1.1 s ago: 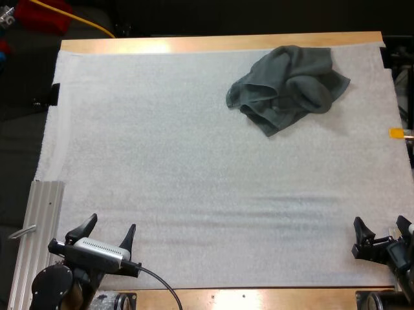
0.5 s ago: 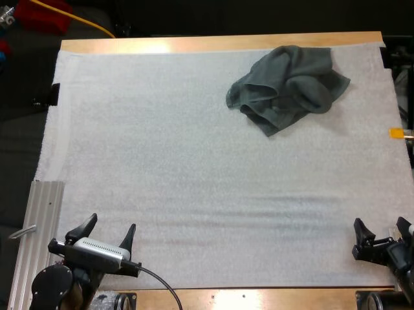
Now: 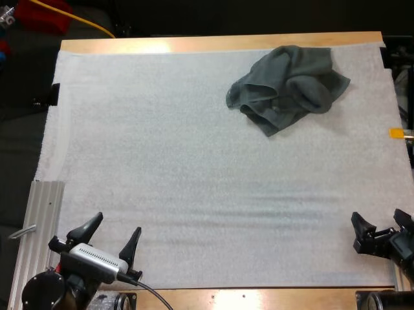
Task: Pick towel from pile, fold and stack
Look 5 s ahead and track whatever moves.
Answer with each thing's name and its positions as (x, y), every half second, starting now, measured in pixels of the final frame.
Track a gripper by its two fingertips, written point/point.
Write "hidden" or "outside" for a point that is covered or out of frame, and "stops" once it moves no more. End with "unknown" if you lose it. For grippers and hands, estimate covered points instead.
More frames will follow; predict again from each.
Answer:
dark gray towel: (298, 80) (298, 80) (298, 80) (298, 80) (298, 80) (298, 80) (298, 80) (298, 80) (298, 80) (301, 79) (310, 61)
robot's left gripper: (104, 220)/(137, 232) (118, 207)/(149, 225) (139, 189)/(167, 211) (145, 185)/(172, 206) stops
robot's right gripper: (356, 219)/(398, 207) (342, 209)/(380, 192) (335, 191)/(370, 174) (312, 163)/(344, 149) (315, 134)/(351, 129) (313, 112)/(347, 111) (322, 107)/(353, 108) (313, 102)/(341, 106) (317, 100)/(332, 103) (325, 95)/(326, 95) (338, 32)/(339, 32)

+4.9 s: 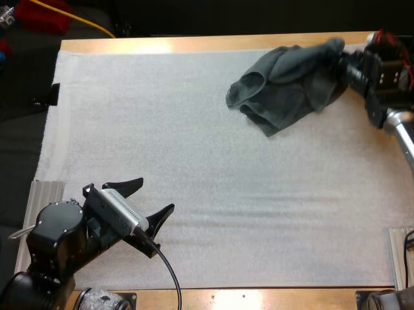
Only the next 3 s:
dark gray towel: (310, 70) (316, 42) (307, 57) (266, 104) (228, 146) (212, 169) (226, 179)
robot's left gripper: (145, 186)/(172, 206) (145, 186)/(172, 206) (145, 186)/(172, 206) (145, 186)/(172, 206) (145, 197)/(171, 215) stops
robot's right gripper: (336, 42)/(337, 42) (342, 5)/(344, 5) (319, 21)/(320, 21) (275, 75)/(276, 74) (224, 121)/(225, 119) (211, 150)/(212, 148) (252, 168)/(253, 167)

